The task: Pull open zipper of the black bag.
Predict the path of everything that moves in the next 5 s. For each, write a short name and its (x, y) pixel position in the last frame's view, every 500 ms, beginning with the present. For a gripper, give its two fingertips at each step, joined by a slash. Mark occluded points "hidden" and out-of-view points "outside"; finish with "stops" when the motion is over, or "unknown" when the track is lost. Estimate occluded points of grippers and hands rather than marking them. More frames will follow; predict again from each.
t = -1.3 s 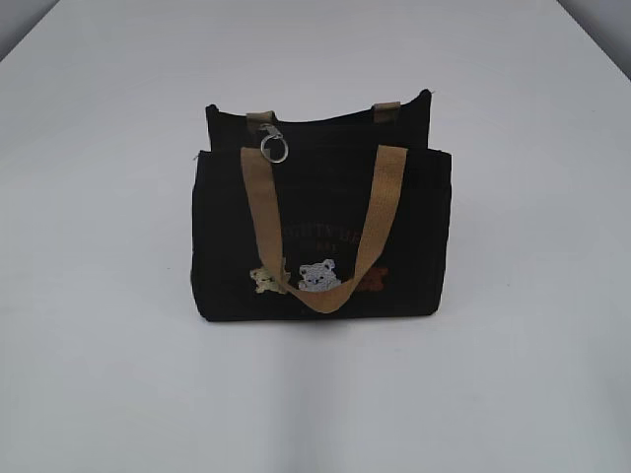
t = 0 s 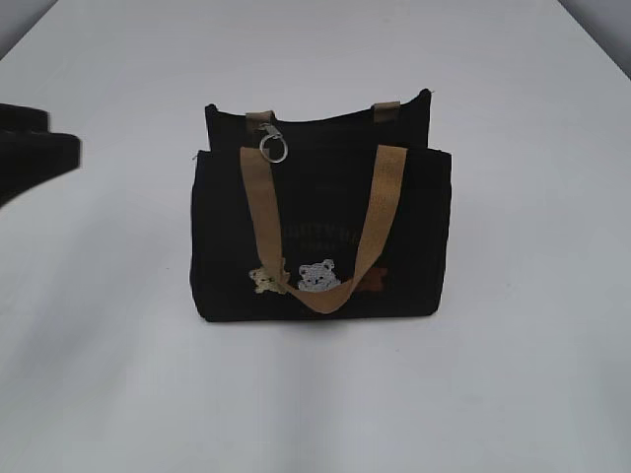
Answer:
metal zipper pull with ring: (273, 144) (276, 145) (278, 147) (280, 148) (280, 148) (280, 149) (278, 149) (383, 134) hidden (408, 138) (408, 138)
robot's left gripper: (37, 112)/(67, 139) (189, 174)/(206, 211) (244, 190)/(247, 195) (245, 190)/(247, 194) (245, 189)/(247, 194) (244, 190)/(246, 194) (244, 190)/(246, 194) (245, 190)/(248, 195) (233, 184)/(247, 200) (90, 208)/(113, 208) outside
robot's right gripper: outside outside (580, 159)/(604, 132) (310, 99)/(332, 100) (267, 127)/(288, 134) (262, 126)/(282, 137) (273, 131)/(274, 131) (366, 130)/(366, 130) (382, 146)/(407, 153) (612, 180)/outside outside

